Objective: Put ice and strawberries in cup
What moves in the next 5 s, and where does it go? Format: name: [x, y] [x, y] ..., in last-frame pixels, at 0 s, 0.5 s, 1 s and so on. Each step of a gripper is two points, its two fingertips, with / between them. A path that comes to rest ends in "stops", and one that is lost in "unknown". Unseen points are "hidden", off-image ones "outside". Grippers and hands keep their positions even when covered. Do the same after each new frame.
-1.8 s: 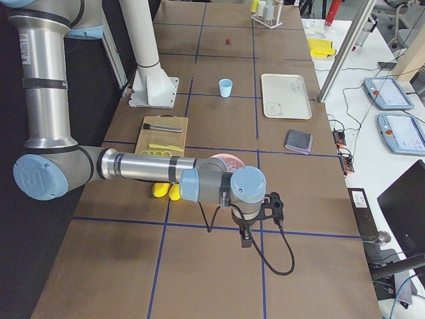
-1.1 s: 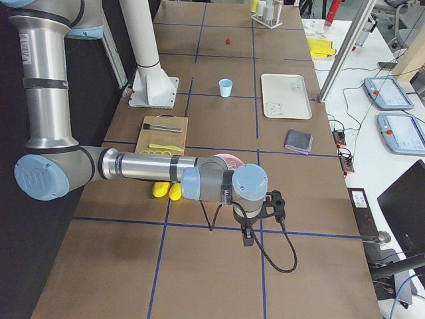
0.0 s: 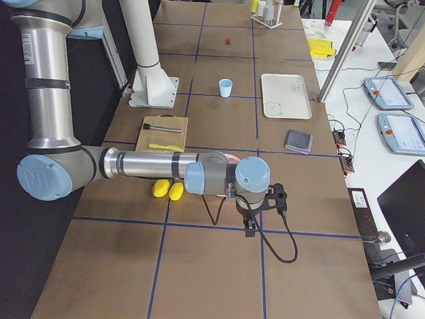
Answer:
robot's right gripper: [245, 205]/[248, 230] [247, 181]/[251, 203] [244, 160]/[249, 179] [238, 161]/[245, 180] [235, 163]/[241, 179] [233, 169]/[237, 180] [231, 170]/[235, 181] [230, 174]/[234, 184] stops

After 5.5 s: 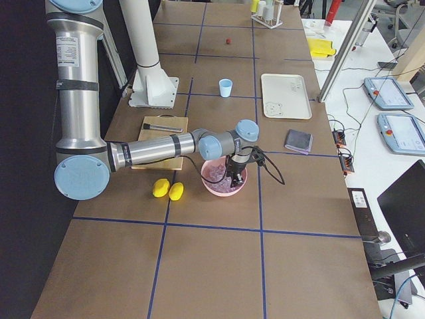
clear ice cube: [234, 185] [234, 185] [234, 181] [234, 175] [236, 163] [238, 140] [234, 114] [231, 89] [230, 79] stops
robot's right gripper: [228, 177]/[232, 186] [228, 177]/[232, 186] [229, 179]/[231, 183] [231, 173]/[233, 177] [231, 160]/[233, 165] [239, 136]/[241, 141] [238, 102]/[239, 106] [231, 83]/[231, 86] [229, 76]/[229, 79] [230, 73]/[230, 76] [227, 76]/[228, 79]

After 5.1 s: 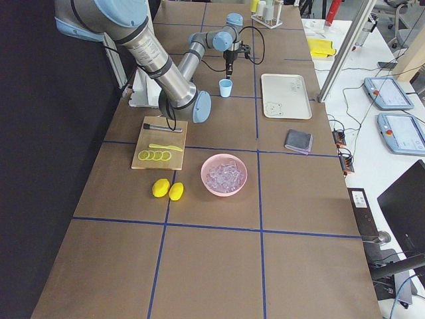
robot's right gripper: [227, 76]/[228, 79] [227, 77]/[227, 80] [227, 75]/[228, 81] [228, 72]/[229, 80] [236, 70]/[236, 81] [236, 85]/[239, 97] [228, 112]/[234, 125] [222, 139]/[229, 154] [222, 157]/[229, 173] [221, 163]/[227, 179] [218, 167]/[224, 181]

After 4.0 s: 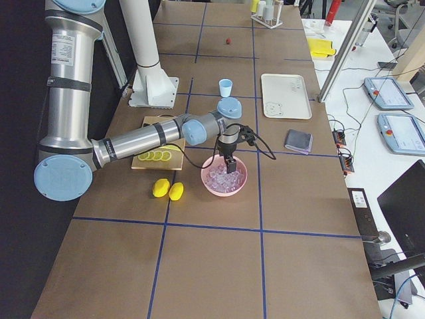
clear ice cube: [221, 181] [221, 181] [221, 181] [221, 181] [221, 181] [221, 181] [221, 181] [221, 180] [222, 175] [227, 156] [231, 138]
robot's right gripper: [222, 157]/[229, 173] [221, 163]/[227, 179] [218, 167]/[224, 181] [216, 169]/[221, 183] [215, 173]/[220, 184] [216, 175]/[220, 184] [216, 175]/[220, 184] [216, 176]/[220, 183] [217, 177]/[219, 181] [217, 171]/[219, 175] [224, 144]/[226, 148]

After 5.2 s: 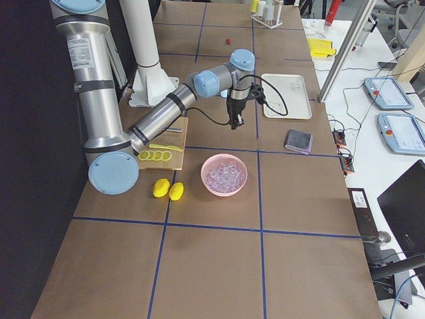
clear ice cube: [234, 129] [234, 111] [234, 94] [234, 76] [231, 78] [228, 81] [226, 82] hidden hidden hidden hidden
robot's right gripper: [231, 126]/[233, 130] [238, 88]/[239, 91] [235, 74]/[235, 77] [233, 74]/[233, 76] [229, 78]/[229, 80] [227, 80]/[227, 82] [226, 80]/[226, 82] [225, 77]/[226, 84] [225, 71]/[226, 80] [233, 71]/[233, 82] [236, 88]/[239, 101]

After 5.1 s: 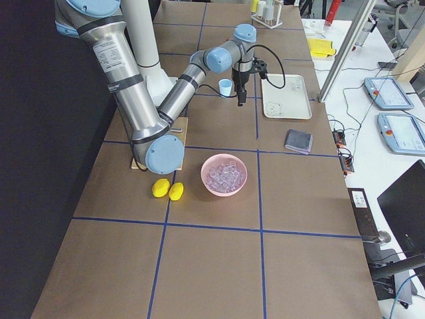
clear ice cube: [226, 174] [226, 174] [226, 174] [226, 174] hidden hidden hidden hidden [226, 174] [227, 162] [228, 150]
robot's right gripper: [236, 93]/[240, 107] [229, 122]/[234, 137] [222, 143]/[226, 159] [223, 154]/[226, 170] [224, 160]/[227, 176] [223, 162]/[226, 178] [223, 163]/[226, 178] [223, 165]/[226, 177] [223, 168]/[225, 175] [225, 165]/[226, 170] [228, 144]/[229, 149]

